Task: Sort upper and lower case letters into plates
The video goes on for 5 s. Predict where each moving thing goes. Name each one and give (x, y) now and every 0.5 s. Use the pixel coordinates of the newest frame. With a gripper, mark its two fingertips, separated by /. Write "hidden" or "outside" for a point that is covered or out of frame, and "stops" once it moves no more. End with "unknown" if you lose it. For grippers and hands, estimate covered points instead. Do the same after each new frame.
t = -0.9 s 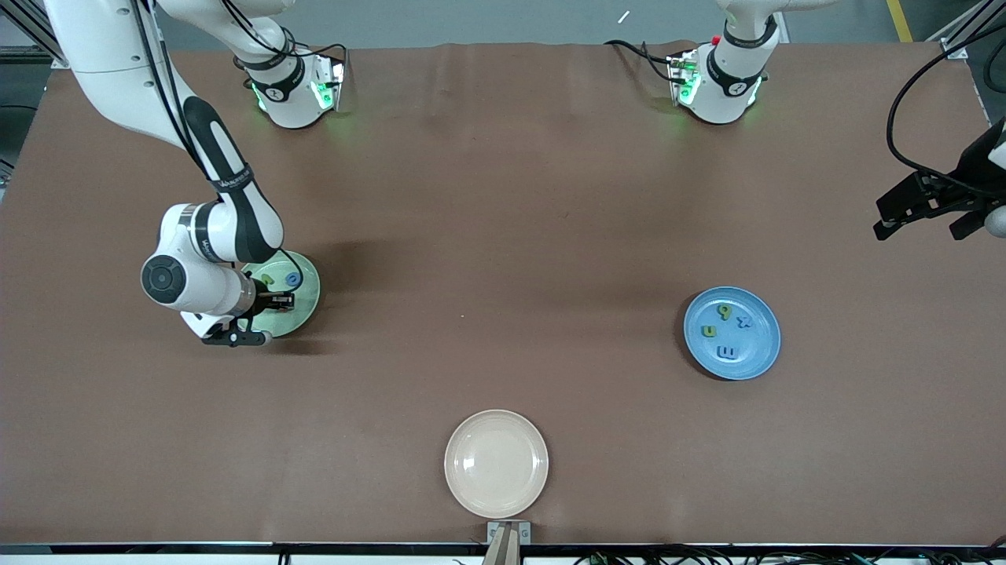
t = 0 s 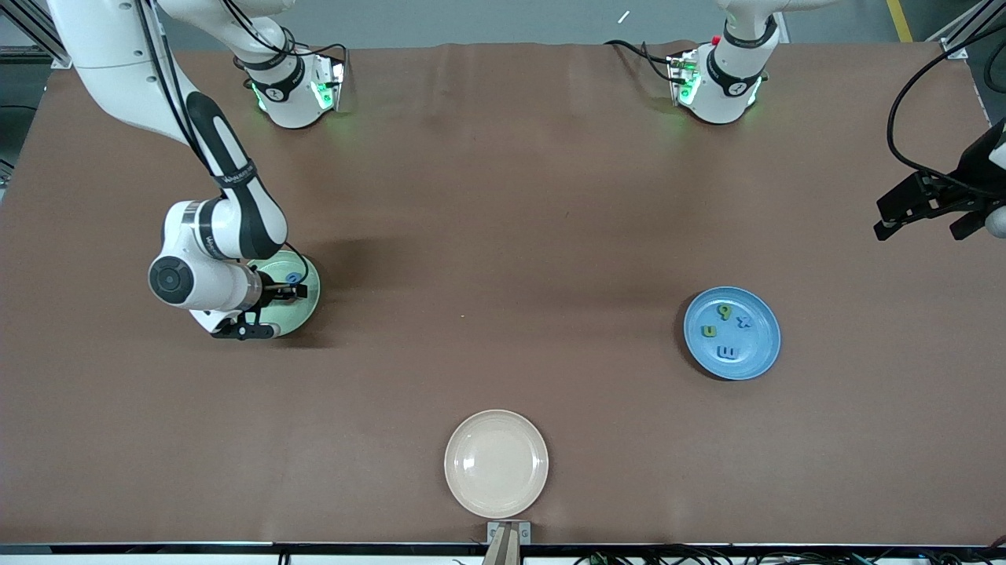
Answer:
robot's right gripper: (271, 294)/(302, 293) (224, 288)/(268, 288) (153, 243)/(204, 243) (102, 211)/(160, 212) (71, 222)/(130, 218) (55, 231)/(117, 227) (50, 223)/(112, 218) (43, 209)/(105, 206) (46, 201)/(109, 196) (52, 193)/(115, 192) (44, 182)/(108, 182)

